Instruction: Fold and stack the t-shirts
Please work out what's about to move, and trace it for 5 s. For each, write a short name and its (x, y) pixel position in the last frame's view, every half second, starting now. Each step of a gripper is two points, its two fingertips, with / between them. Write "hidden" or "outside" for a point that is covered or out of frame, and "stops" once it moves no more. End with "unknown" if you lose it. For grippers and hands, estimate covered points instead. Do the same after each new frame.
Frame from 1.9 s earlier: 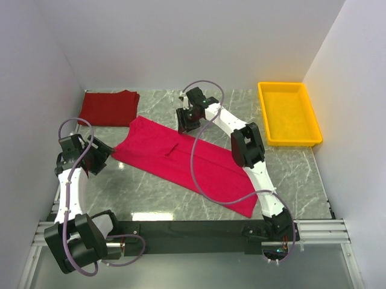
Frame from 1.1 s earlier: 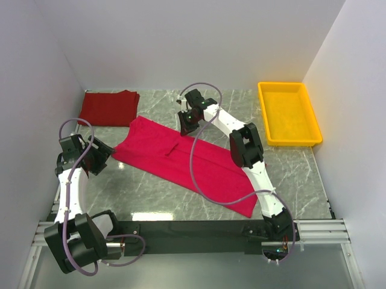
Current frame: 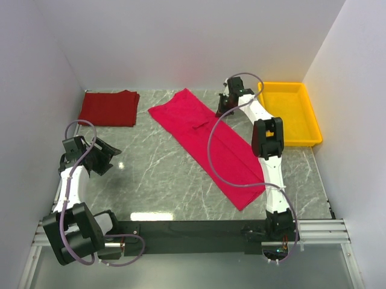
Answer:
bright pink t-shirt: (214, 148) (215, 146) (215, 146) (211, 145) (207, 144) (202, 142) stops
robot's left gripper: (112, 164)/(120, 151) (134, 152)/(143, 142) (152, 127)/(158, 120) (159, 116)/(160, 114) (156, 115)/(156, 115) (146, 112)/(146, 112) (142, 106)/(148, 101) (164, 130)/(173, 125) (195, 176)/(202, 168) (212, 193)/(218, 184) (222, 210)/(229, 202)
robot's right gripper: (216, 117)/(216, 117) (218, 113)/(226, 113) (228, 115)/(236, 111) (235, 120)/(244, 116) (237, 119)/(245, 115) (237, 120)/(245, 116) (238, 129)/(245, 122) (255, 157)/(256, 145) (261, 179)/(258, 168) (262, 173)/(260, 162) (265, 174)/(263, 163)

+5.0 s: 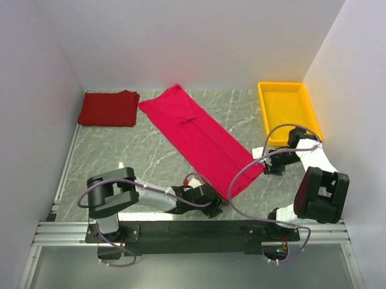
robot's left gripper: (222, 210)/(228, 202) (224, 207)/(230, 199) (220, 202)/(225, 196) (222, 197)/(222, 197) (222, 197)/(222, 197) (222, 197)/(222, 197) (222, 198)/(222, 198) (220, 198)/(220, 198) stops
robot's right gripper: (264, 174)/(263, 163) (265, 175)/(264, 164) (266, 172)/(264, 162) (267, 178)/(265, 167) (264, 180)/(261, 169) (262, 176)/(259, 168) (260, 169)/(260, 169) (260, 170)/(260, 170) (263, 175)/(260, 166) (262, 173)/(261, 169) (261, 166)/(261, 166)

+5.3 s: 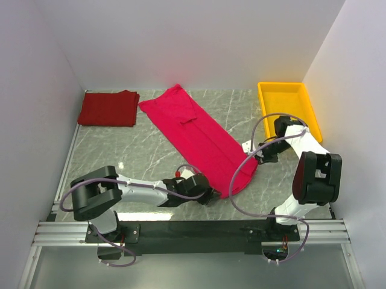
bright pink t-shirt: (200, 141) (194, 134) (190, 129) (188, 127) (186, 125) stops
robot's left gripper: (220, 193)/(220, 193) (210, 173)/(210, 173) (191, 155)/(191, 155) (184, 148)/(184, 148) (179, 139)/(179, 139) (175, 136)/(175, 136) (175, 137)/(175, 137) (166, 138)/(168, 129) (156, 129)/(163, 120) (164, 159)/(172, 151) (163, 162)/(170, 154)
robot's right gripper: (258, 163)/(258, 163) (243, 141)/(243, 141) (227, 129)/(227, 129) (215, 121)/(215, 121) (211, 115)/(211, 115) (209, 111)/(209, 111) (207, 110)/(207, 110) (202, 108)/(209, 102) (211, 117)/(217, 111) (229, 132)/(234, 129) (226, 136)/(232, 136)

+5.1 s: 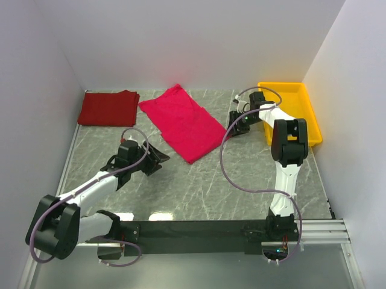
bright pink t-shirt: (185, 123) (189, 127) (196, 135) (198, 138) stops
robot's left gripper: (161, 166)/(169, 157) (160, 170)/(167, 162) (164, 180)/(170, 172) (168, 165)/(175, 158) (166, 142)/(171, 138) (167, 142)/(173, 139) (169, 142)/(174, 139) (171, 142)/(175, 140) (174, 140)/(174, 140) (178, 136)/(178, 136) (179, 136)/(179, 136)
robot's right gripper: (226, 135)/(231, 135) (227, 144)/(227, 144) (232, 167)/(233, 167) (234, 151)/(243, 149) (226, 133)/(236, 131) (225, 129)/(235, 128) (221, 132)/(229, 132) (220, 132)/(225, 132) (220, 132)/(223, 132) stops

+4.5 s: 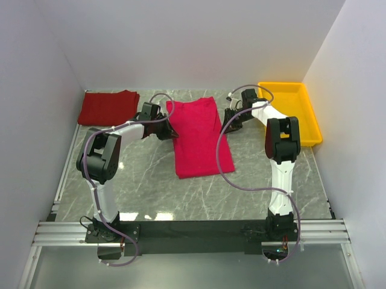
robot's left gripper: (178, 136)/(178, 136) (178, 136)/(178, 136) (175, 136)/(175, 136) (172, 139)/(174, 138) (156, 126)/(167, 122) (158, 157)/(170, 152) (172, 187)/(181, 180) (176, 178)/(182, 172) (181, 176)/(182, 175) (182, 175)/(182, 175) (183, 173)/(183, 173)
robot's right gripper: (220, 133)/(221, 133) (222, 134)/(222, 134) (223, 130)/(223, 130) (222, 127)/(223, 127) (223, 123)/(235, 121) (232, 155)/(237, 143) (236, 169)/(241, 154) (236, 169)/(242, 154) (238, 172)/(242, 156) (231, 177)/(229, 160) (230, 172)/(228, 160)

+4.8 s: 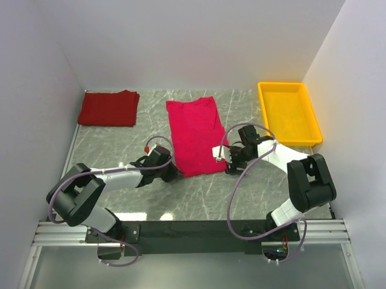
bright pink t-shirt: (199, 137) (199, 138) (199, 138) (198, 138) (198, 138) (198, 138) (201, 143) (204, 149) (205, 147) (206, 144) (206, 143)
robot's left gripper: (183, 174)/(183, 174) (184, 174)/(184, 174) (184, 174)/(184, 174) (184, 175)/(184, 175) (184, 175)/(184, 175) (185, 175)/(185, 175) (185, 174)/(185, 174) (183, 177)/(183, 177) (183, 156)/(183, 156) (182, 139)/(182, 139) (181, 128)/(181, 128)
robot's right gripper: (230, 174)/(228, 160) (229, 169)/(228, 162) (228, 168)/(227, 153) (232, 173)/(230, 162) (232, 171)/(231, 163) (231, 165)/(231, 164) (233, 168)/(233, 167) (234, 169)/(234, 169) (231, 156)/(231, 156) (230, 137)/(230, 137) (229, 128)/(229, 128)

